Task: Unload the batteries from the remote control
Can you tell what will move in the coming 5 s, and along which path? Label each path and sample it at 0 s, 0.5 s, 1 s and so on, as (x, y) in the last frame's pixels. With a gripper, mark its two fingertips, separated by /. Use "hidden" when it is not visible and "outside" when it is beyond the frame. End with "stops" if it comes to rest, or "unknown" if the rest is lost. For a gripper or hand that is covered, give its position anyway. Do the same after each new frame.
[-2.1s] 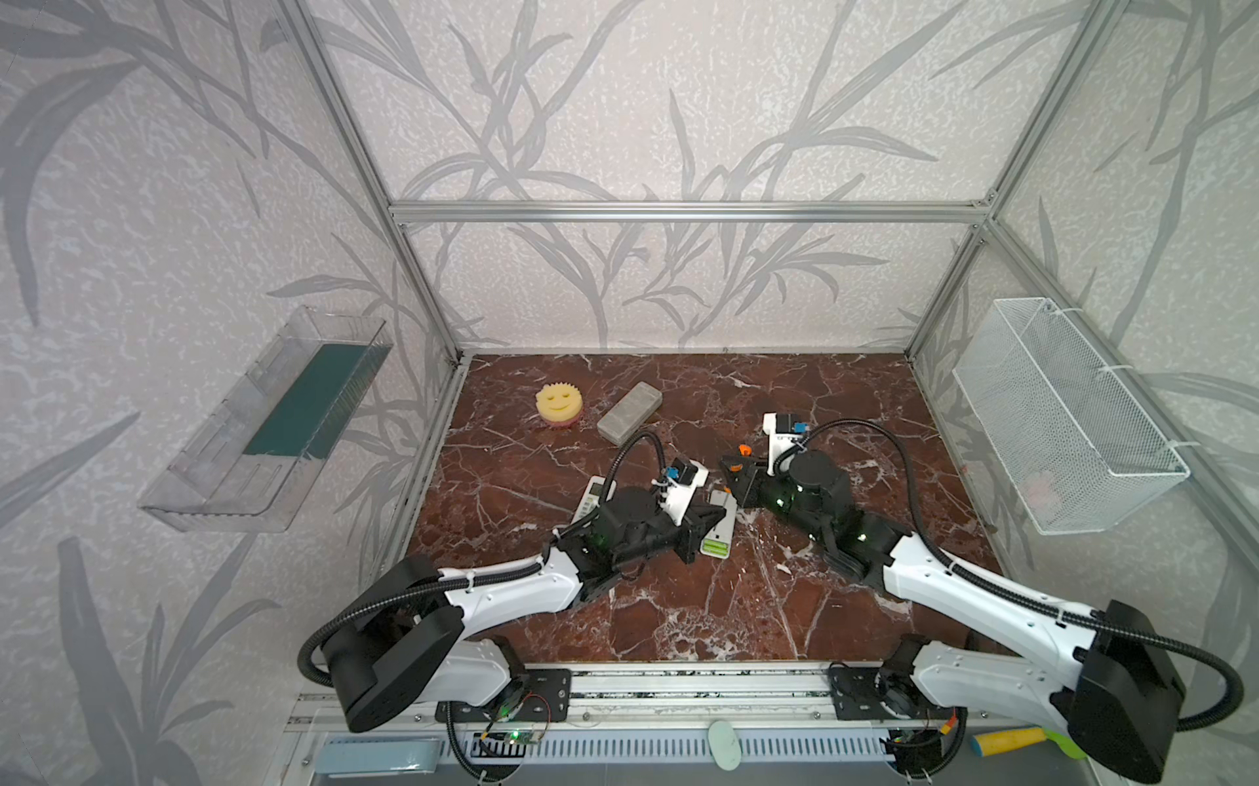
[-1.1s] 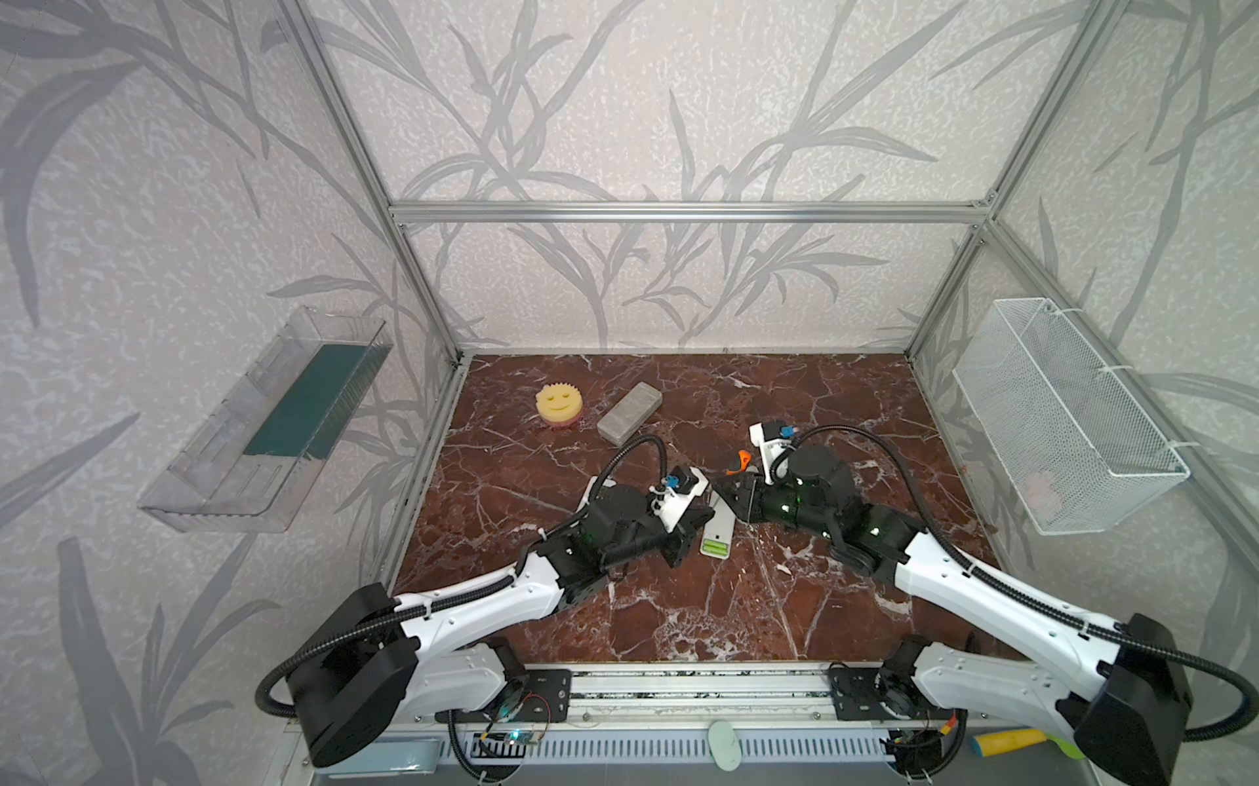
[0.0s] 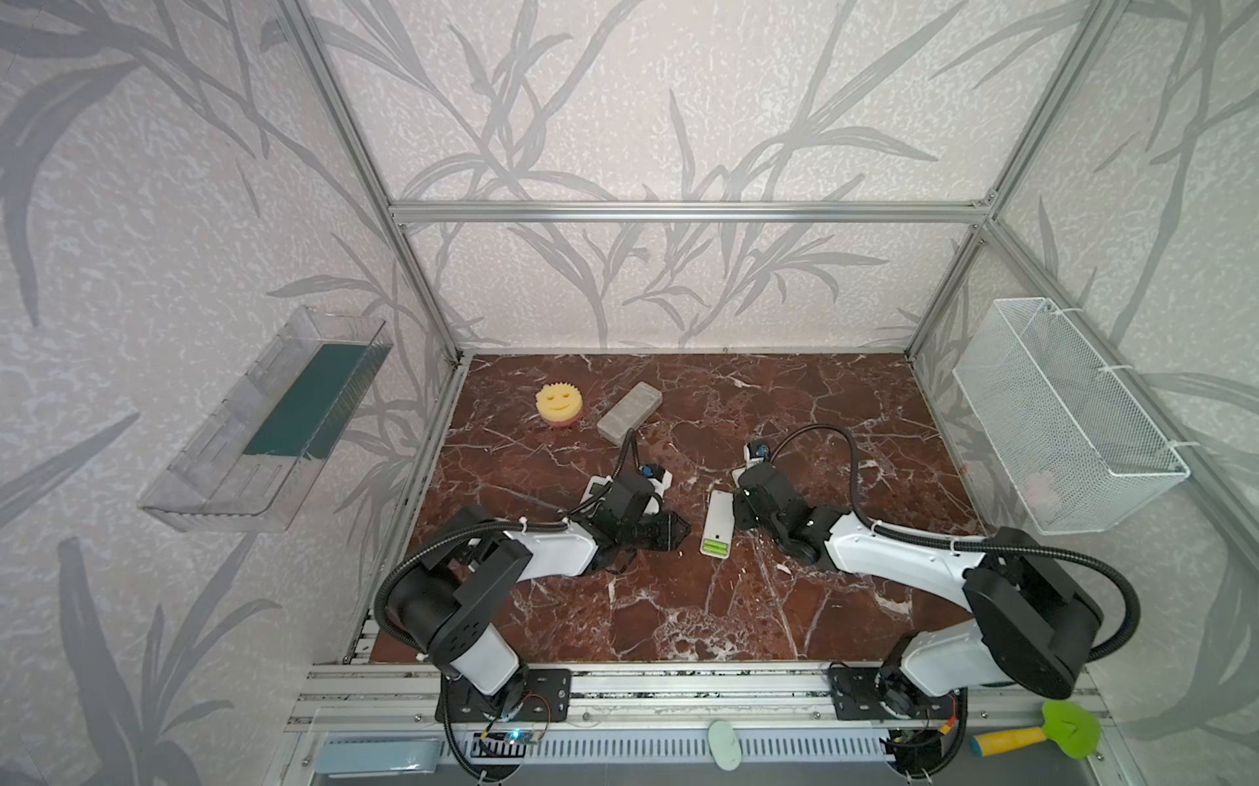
orange-handled screwdriver: (742, 493) (735, 480) (749, 476) (741, 494) (729, 505) stops
robot's left gripper: (678, 527)/(691, 528) (682, 526)/(694, 526) (688, 523)/(699, 521) (700, 506)/(713, 504) (699, 509)/(712, 507) (701, 510)/(714, 508) (710, 503)/(723, 501) (707, 505)/(721, 503) (695, 557)/(706, 558) (704, 575)/(705, 576) (709, 563)/(710, 563)
robot's right gripper: (742, 490)/(749, 489) (715, 469)/(723, 469) (732, 467)/(739, 466) (724, 491)/(730, 488) (715, 507)/(721, 503) (709, 515)/(714, 510) (709, 517)/(714, 512) (708, 522)/(712, 516) (710, 520)/(714, 514) stops

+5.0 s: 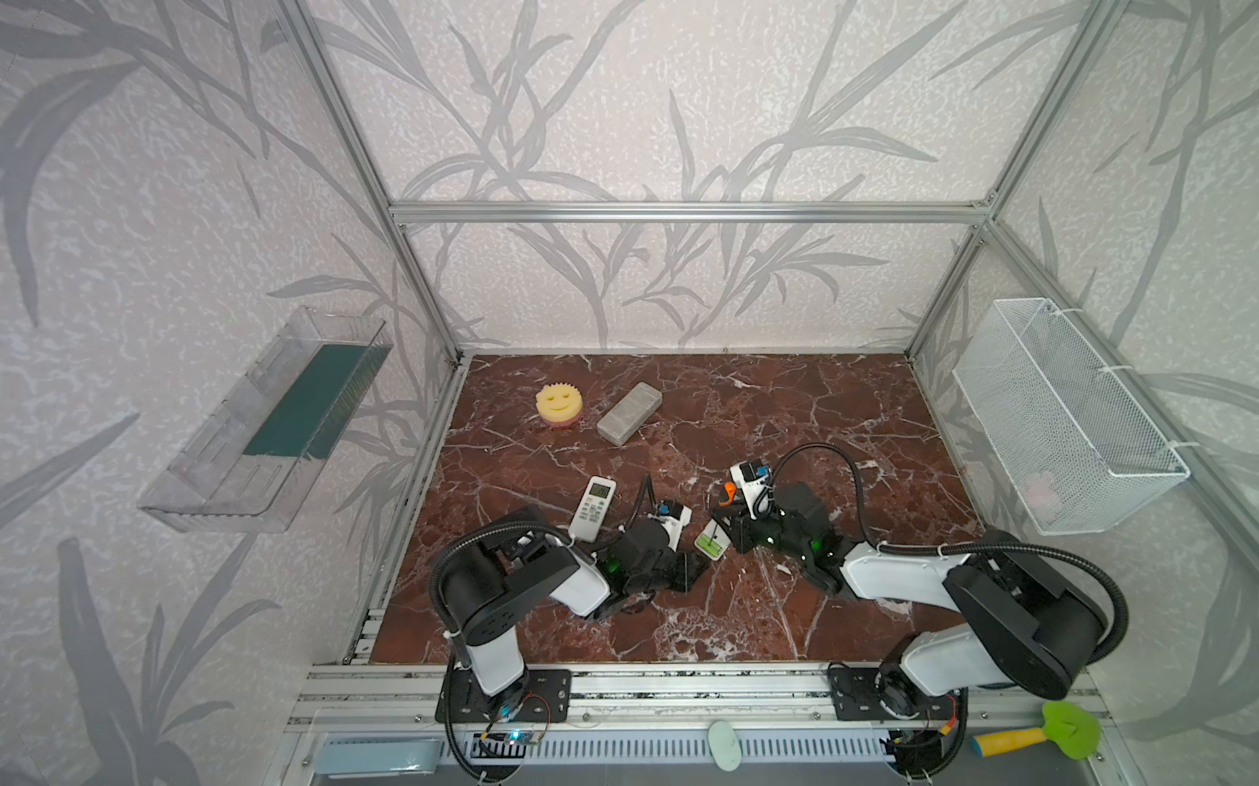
orange-handled screwdriver: (724, 511) (728, 507) (737, 506) (746, 506) (759, 504) (763, 491) (734, 472) (714, 470) (765, 474) (771, 485) (774, 490)
green battery: (708, 550) (706, 548) (743, 583) (779, 618) (808, 645) stops
green battery: (710, 544) (708, 542) (714, 542) (719, 541) (724, 540) (727, 538) (734, 533) (740, 523) stops
robot's left gripper: (709, 563)/(710, 563) (705, 555)/(706, 555) (704, 550)/(705, 551) (704, 549)/(704, 549) (698, 547)/(702, 548) (688, 519)/(693, 520) (694, 533)/(699, 533) (696, 531)/(703, 532) (683, 505)/(700, 506) (685, 517)/(702, 517) (687, 516)/(703, 514)
robot's right gripper: (712, 511)/(717, 508) (715, 507)/(719, 506) (718, 507)/(723, 507) (720, 507)/(725, 506) (742, 502)/(748, 501) (758, 491)/(765, 491) (718, 466)/(725, 466) (697, 467)/(703, 466) (752, 464)/(759, 464) (761, 484)/(768, 485) (760, 485)/(767, 486)

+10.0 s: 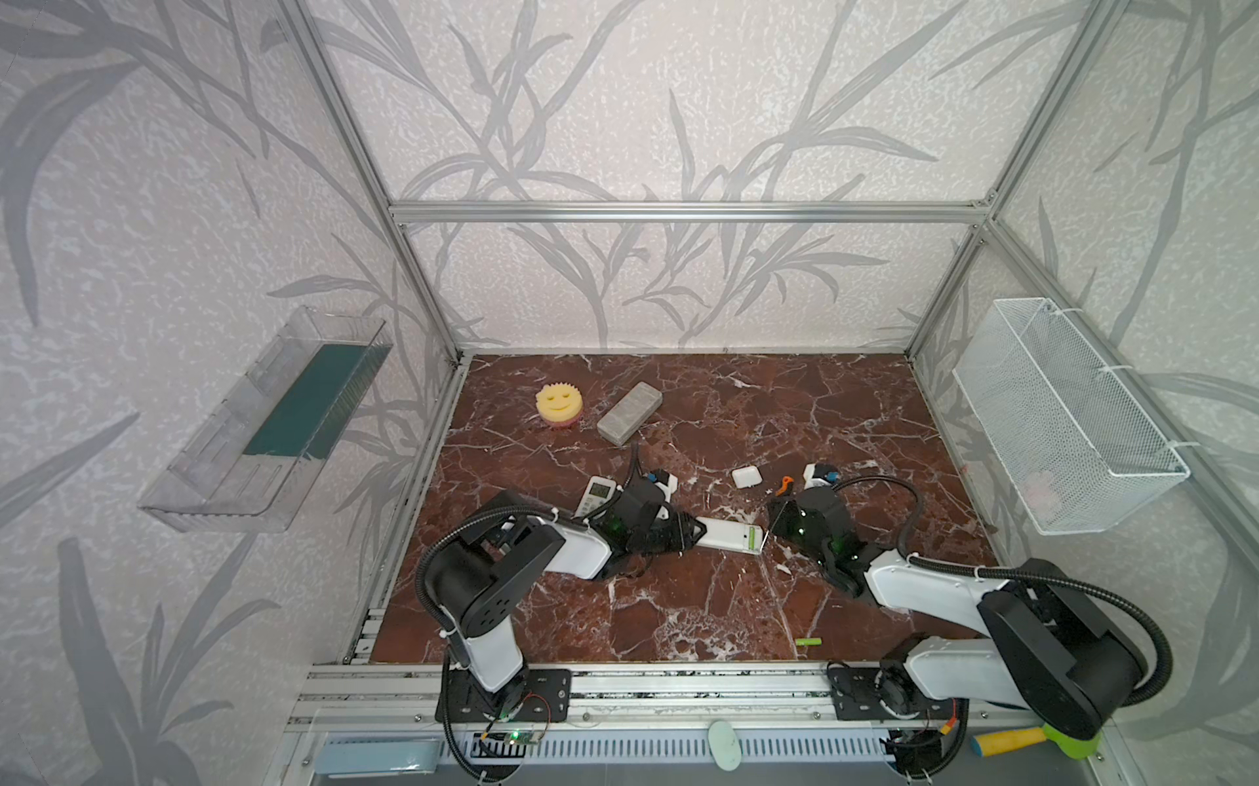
orange-handled screwdriver: (777, 503) (783, 497) (780, 497) (775, 495) (775, 499) (785, 505) (787, 507) (783, 496) (775, 470) (807, 496) (824, 527)
green battery: (751, 538) (753, 536) (753, 536) (753, 536) (753, 534) (752, 532) (762, 528) (772, 524) stops
robot's left gripper: (693, 534)/(706, 531) (696, 539)/(708, 536) (695, 539)/(708, 537) (696, 540)/(708, 537) (695, 543)/(707, 541) (696, 548)/(707, 546) (696, 548)/(707, 546) (696, 548)/(707, 546) (682, 545)/(697, 543) (626, 496)/(649, 495) (566, 504)/(612, 498)
robot's right gripper: (769, 502)/(775, 505) (775, 495)/(781, 497) (774, 498)/(781, 500) (768, 496)/(774, 498) (771, 497)/(777, 500) (782, 500)/(786, 505) (780, 502)/(783, 507) (777, 496)/(781, 501) (770, 464)/(777, 467) (817, 483)/(824, 486) (816, 525)/(828, 529)

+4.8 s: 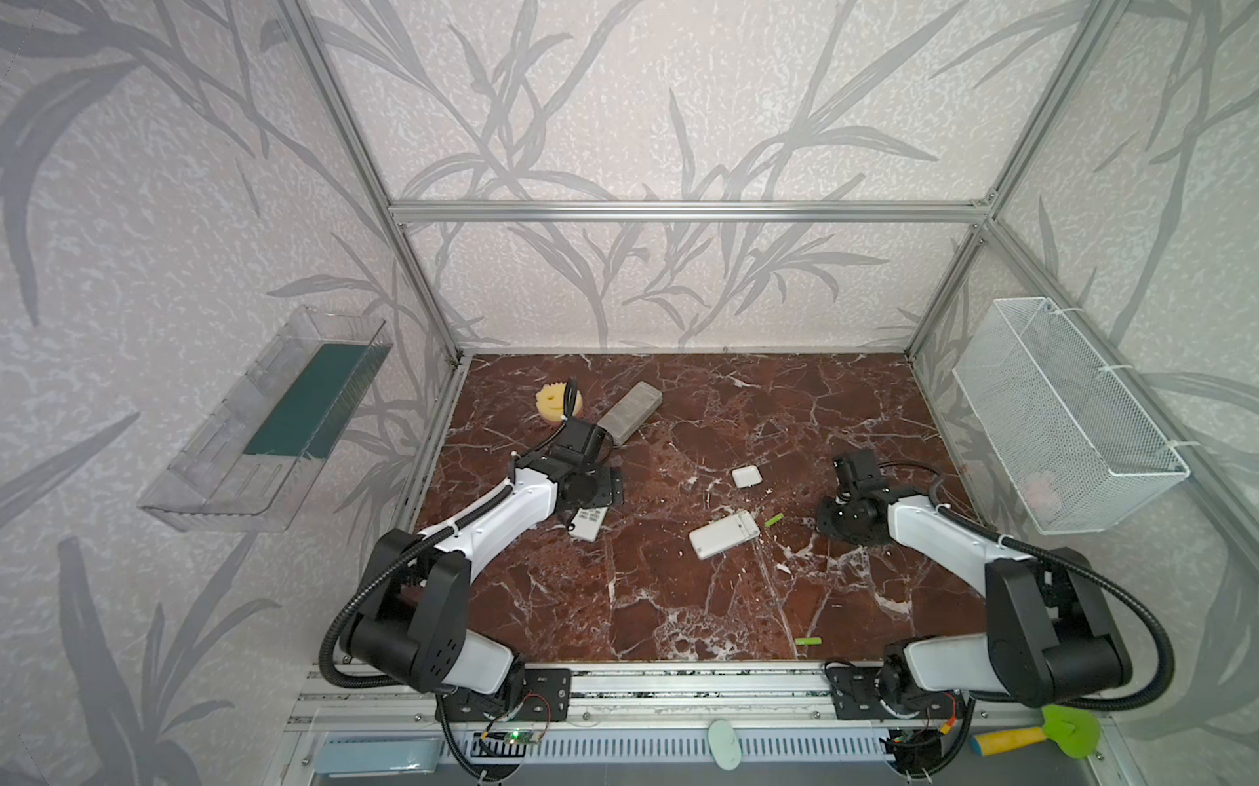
white remote with display: (592, 507) (592, 507) (592, 507) (595, 505) (621, 496) (639, 491) (641, 491) (649, 499) stops
robot's left gripper: (578, 496)/(619, 491) (560, 508)/(607, 502) (575, 509)/(615, 504) (585, 505)/(609, 500) (619, 484)/(641, 476) (635, 489)/(655, 480) (636, 489)/(657, 480) (622, 486)/(662, 465) (596, 473)/(629, 445) (622, 482)/(633, 462) (629, 479)/(632, 471)
robot's right gripper: (822, 526)/(830, 528) (812, 522)/(835, 529) (813, 505)/(836, 511) (745, 510)/(764, 510) (661, 522)/(676, 523) (640, 515)/(655, 515) (649, 510)/(654, 509) (659, 517)/(665, 514) (668, 507)/(673, 502) stops

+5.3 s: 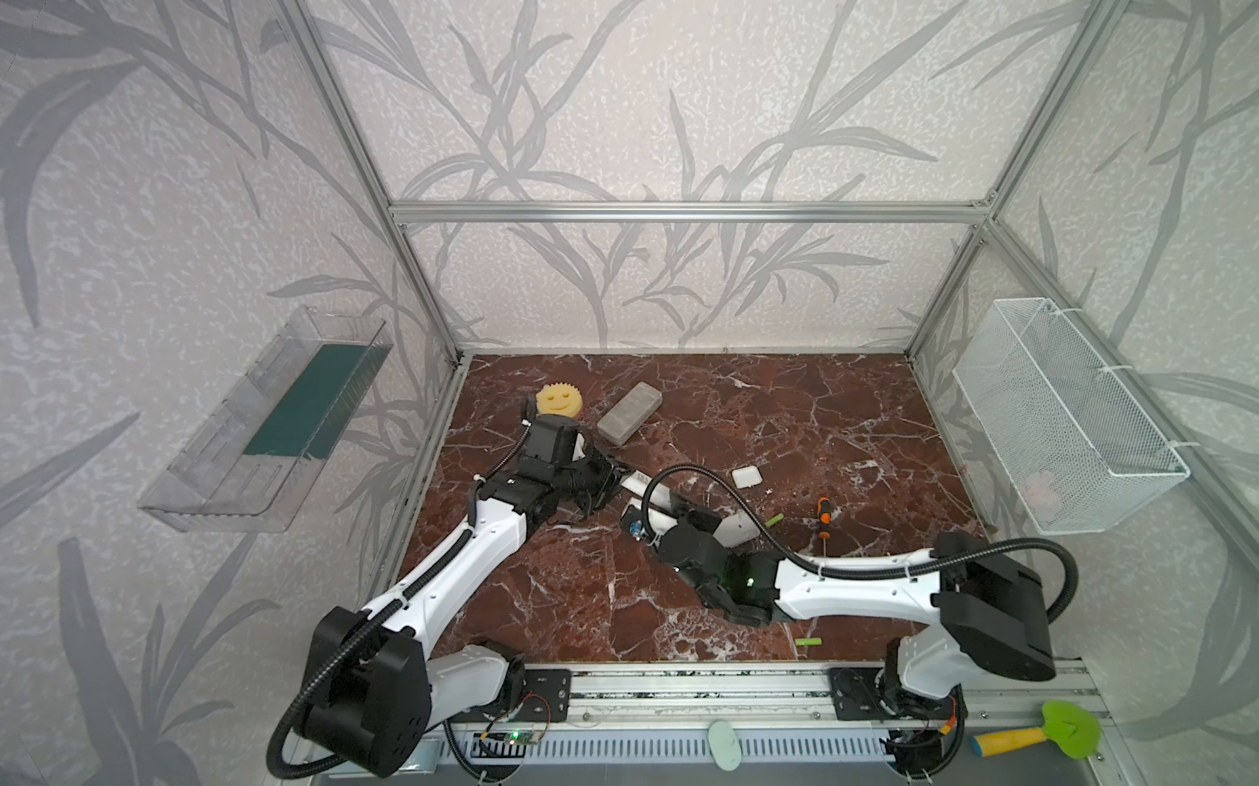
white remote with display: (651, 493) (645, 476) (641, 454) (661, 452) (665, 452) (667, 452) (665, 459) (659, 471) (656, 480) stops
robot's left gripper: (630, 475)/(634, 469) (621, 455)/(625, 451) (624, 438)/(628, 436) (640, 435)/(642, 434) (642, 438)/(644, 437) (644, 439)/(645, 438) (643, 448)/(644, 446) (641, 460)/(642, 457) (641, 472)/(642, 469) stops
robot's right gripper: (662, 508)/(672, 492) (699, 474)/(726, 460) (706, 484)/(728, 482) (688, 478)/(707, 481) (677, 463)/(691, 469) (684, 461)/(692, 465) (688, 458)/(695, 463) (675, 469)/(685, 476) (678, 480)/(689, 486) (687, 479)/(703, 476) (661, 501)/(679, 482)

